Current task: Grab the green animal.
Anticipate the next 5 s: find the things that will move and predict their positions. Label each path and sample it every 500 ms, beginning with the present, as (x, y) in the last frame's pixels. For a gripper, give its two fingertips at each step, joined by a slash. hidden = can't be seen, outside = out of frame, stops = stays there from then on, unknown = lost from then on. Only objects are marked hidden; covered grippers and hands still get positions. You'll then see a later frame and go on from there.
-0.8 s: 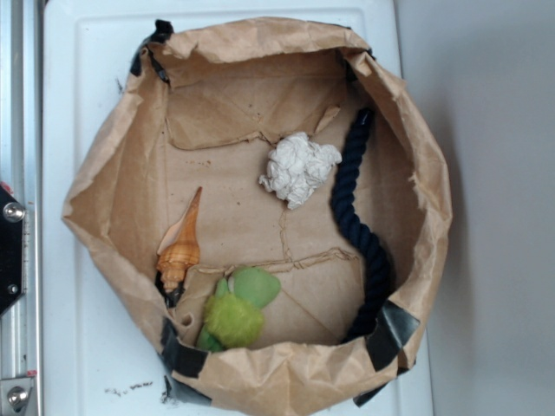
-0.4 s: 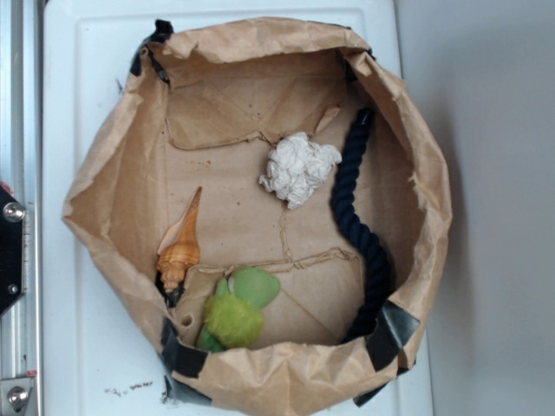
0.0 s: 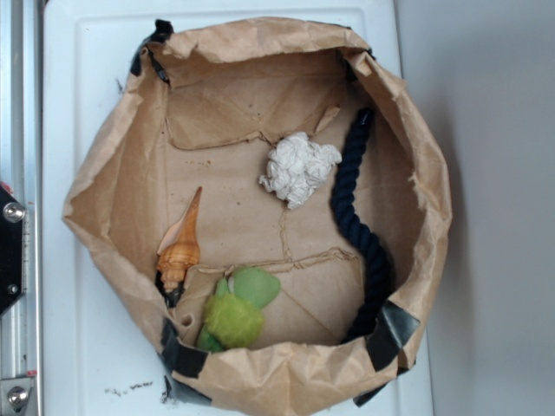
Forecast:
black robot gripper: outside outside (156, 199)/(182, 342) (205, 177)/(231, 323) (204, 167)/(230, 314) (184, 162)/(210, 306) (173, 147)/(195, 277) (260, 173)/(298, 303) (261, 195)/(308, 316) (230, 223)/(278, 335) (191, 256)/(238, 360)

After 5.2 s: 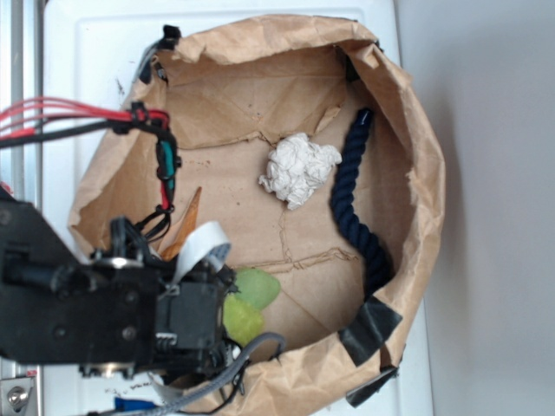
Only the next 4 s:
green plush animal: (237, 309) (243, 314) (243, 308) hidden hidden hidden (288, 328) (269, 275) (238, 188)
black robot gripper: (173, 269)/(219, 364) (204, 278)/(250, 351) (226, 284)/(259, 336) (239, 292)/(264, 332) (252, 296)/(275, 334) (265, 299)/(289, 337) (279, 302)/(302, 340) (268, 250)/(293, 290) (241, 160)/(269, 204)

